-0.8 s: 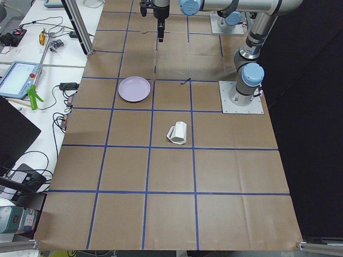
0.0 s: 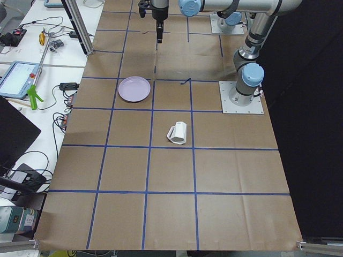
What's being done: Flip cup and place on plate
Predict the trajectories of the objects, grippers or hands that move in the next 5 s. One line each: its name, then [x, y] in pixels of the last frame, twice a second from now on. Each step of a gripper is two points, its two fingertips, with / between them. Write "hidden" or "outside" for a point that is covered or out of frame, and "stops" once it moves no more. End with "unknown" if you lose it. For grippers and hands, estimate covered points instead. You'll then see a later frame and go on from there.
black two-finger gripper: [160, 43]/[160, 40] [155, 52]/[156, 48] [164, 77]/[165, 72] [171, 105]/[172, 99] [173, 137]/[174, 131] [175, 148]/[176, 142] [176, 146]/[177, 140] [177, 144]/[177, 138] [178, 139]/[178, 135] [178, 136]/[178, 134] [177, 132]/[177, 130]

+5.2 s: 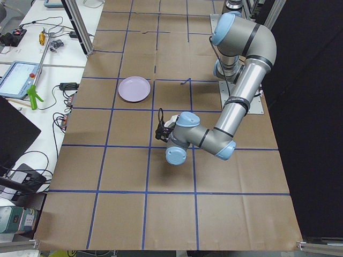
white faceted cup: [175, 124] [165, 110] [155, 96] [144, 89] [132, 83] [132, 83] [135, 84] stops
black two-finger gripper: [176, 126]/[176, 125] [165, 112]/[165, 110] [154, 97]/[154, 96] [144, 88]/[144, 87] [135, 79]/[135, 78] [135, 79]/[135, 77] [138, 78]/[138, 76] [141, 70]/[139, 67] [143, 63]/[140, 59] [148, 55]/[144, 52] [153, 48]/[150, 44]

